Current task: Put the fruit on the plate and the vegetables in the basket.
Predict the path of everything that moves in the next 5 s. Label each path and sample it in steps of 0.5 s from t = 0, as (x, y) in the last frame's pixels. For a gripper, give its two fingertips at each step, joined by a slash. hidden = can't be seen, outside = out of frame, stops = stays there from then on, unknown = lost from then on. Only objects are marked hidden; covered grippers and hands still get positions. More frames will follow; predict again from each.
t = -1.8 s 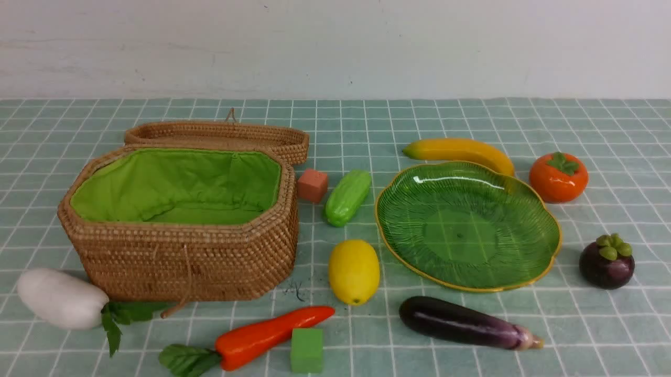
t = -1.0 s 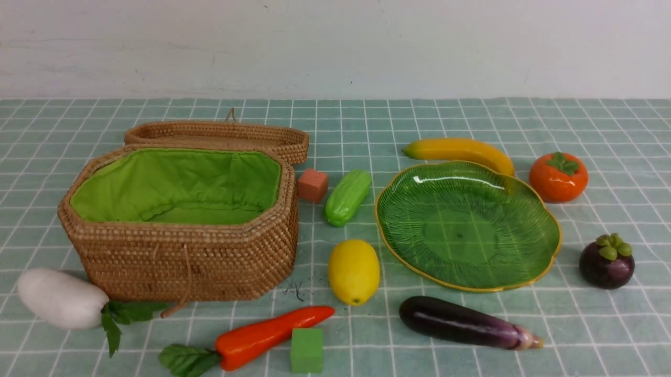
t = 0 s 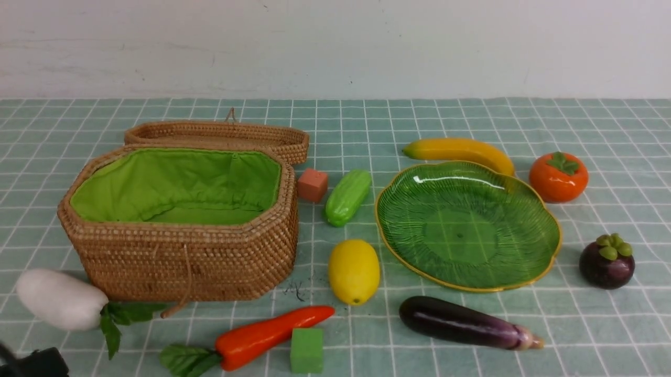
white radish: (71, 302) (69, 304) (67, 307) (66, 304) (65, 302) (64, 306) (63, 309) (69, 302) (66, 306) (63, 317) (21, 273)
robot's left gripper: (51, 362)/(51, 362) (90, 358)/(90, 358) outside outside/(20, 286) (5, 325)/(40, 281) (13, 321)/(46, 277) outside/(38, 260) (11, 322)/(47, 276) (14, 314)/(48, 273) (22, 324)/(52, 291) outside/(4, 251)

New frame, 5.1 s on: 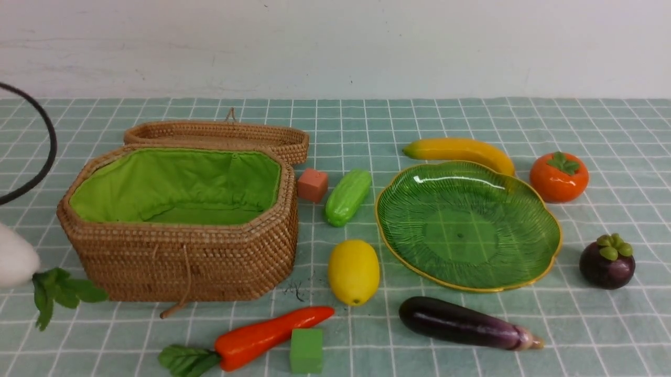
white radish: (10, 262) (47, 165) (126, 154) (176, 160) (194, 185) (212, 209) stops
orange carrot: (252, 340) (252, 340) (252, 340) (252, 340) (252, 340) (252, 340) (252, 340) (251, 339) (227, 185) (190, 153) hidden
robot's left gripper: outside (86, 74)/(116, 121) (196, 79)/(202, 125) (226, 115)/(236, 153) (193, 107)/(226, 152) (226, 350)/(232, 356) (229, 319)/(260, 357) (234, 334)/(256, 360) (226, 196)/(251, 232) (145, 137)/(163, 171) (134, 156)/(173, 195)

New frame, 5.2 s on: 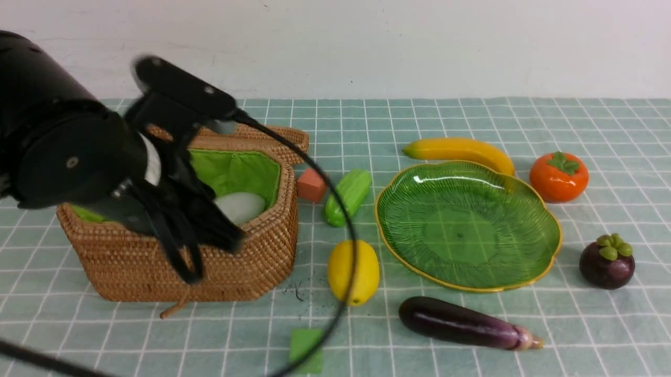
yellow lemon: (353, 272) (353, 272) (356, 272) (353, 273) (472, 231) (482, 251) (489, 252) (485, 248) (494, 251) stops
robot's left gripper: (189, 217)/(205, 225) (345, 268)/(371, 278) (338, 251)/(390, 270) (337, 259)/(382, 277) (464, 210)/(514, 234) (460, 214)/(507, 245) (407, 178)/(424, 188) (342, 182)/(375, 197) (334, 182)/(369, 202) (335, 191)/(369, 211) (332, 197)/(364, 218)

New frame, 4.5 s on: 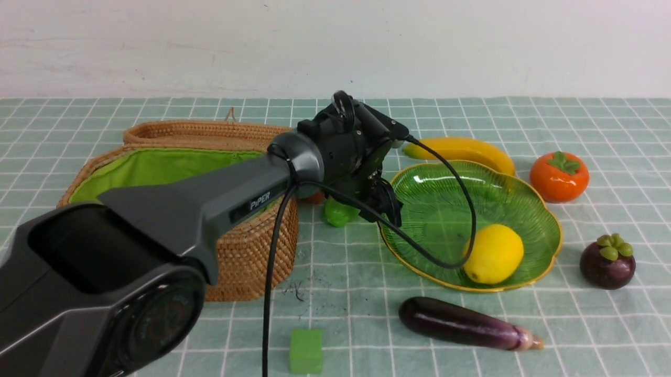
green cucumber: (348, 198) (348, 199) (346, 184) (318, 133) (247, 134) (177, 168) (155, 210) (151, 213) stops
purple eggplant: (467, 325) (467, 325) (467, 325) (467, 325) (467, 325) (467, 325) (467, 325) (467, 325) (467, 325) (466, 324) (441, 304)
robot's left gripper: (335, 191)/(369, 211) (332, 197)/(364, 218) (334, 198)/(358, 213) (311, 103)/(339, 126) (189, 145)/(201, 184) (155, 158)/(168, 190) (163, 130)/(193, 150) (98, 270)/(98, 270) outside stops
robot's right gripper: outside outside outside outside outside outside outside (576, 271)/(588, 261) (516, 375)/(529, 342) (492, 364)/(500, 322) (490, 374)/(493, 337)

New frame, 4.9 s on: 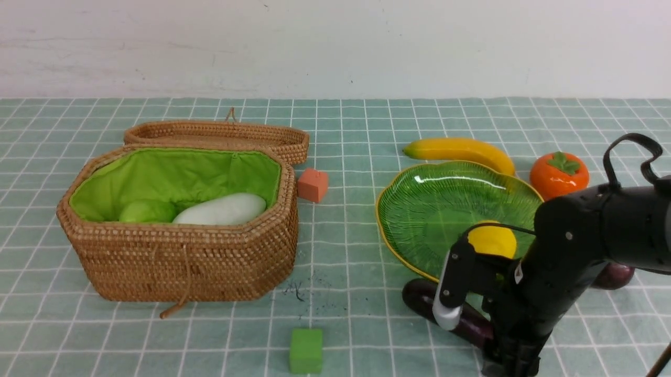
purple eggplant: (462, 320) (357, 237) (252, 153) (190, 174) (192, 187) stops
dark purple mangosteen: (607, 263) (607, 263) (607, 263) (607, 263) (607, 263) (607, 263) (607, 263) (609, 264) (623, 221) (625, 211) (570, 202)
robot's left gripper: outside outside (33, 342)/(33, 342) (33, 311)/(33, 311) (32, 310)/(32, 310) (33, 311)/(33, 311) (31, 307)/(31, 307) (28, 297)/(28, 297) (38, 305)/(38, 305) (39, 305)/(39, 305) (68, 350)/(68, 350)
robot's right gripper: (490, 375)/(494, 334) (492, 372)/(495, 349) (308, 172)/(322, 150) (221, 178)/(243, 142) (409, 118)/(428, 104) (627, 260)/(659, 264) (586, 256)/(638, 262) (582, 260)/(625, 261) (602, 205)/(650, 207) (602, 208)/(650, 210) (541, 199)/(582, 199)

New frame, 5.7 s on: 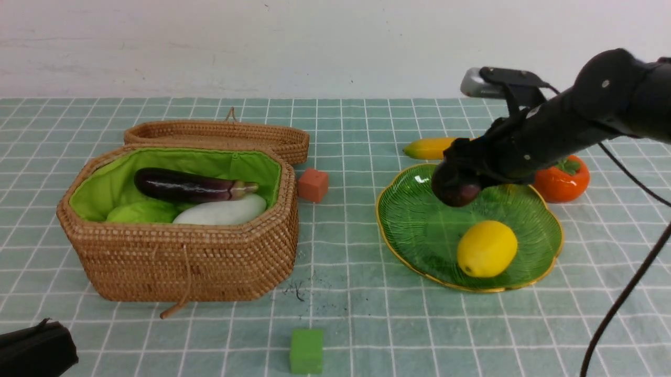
dark purple mangosteen: (456, 182) (430, 209) stops
orange persimmon: (559, 177) (559, 177) (559, 177) (565, 170) (575, 158) (585, 147) (510, 173) (496, 198) (504, 201) stops
robot's left gripper: (67, 341)/(67, 341) (64, 332)/(64, 332) (58, 316)/(58, 316) (57, 313)/(57, 313) (56, 311)/(56, 311) (56, 310)/(56, 310) (53, 304)/(53, 304) (53, 304)/(54, 305) (54, 318)/(54, 318) (51, 312)/(51, 312) (51, 312)/(51, 312)
robot's right gripper: (439, 184)/(474, 183) (483, 163)/(527, 162) (582, 150)/(617, 168) (555, 162)/(588, 183) (532, 165)/(563, 182) (568, 154)/(601, 162) (477, 177)/(508, 179) (505, 123)/(538, 117) (477, 155)/(505, 145) (476, 162)/(503, 152) (491, 166)/(508, 161)

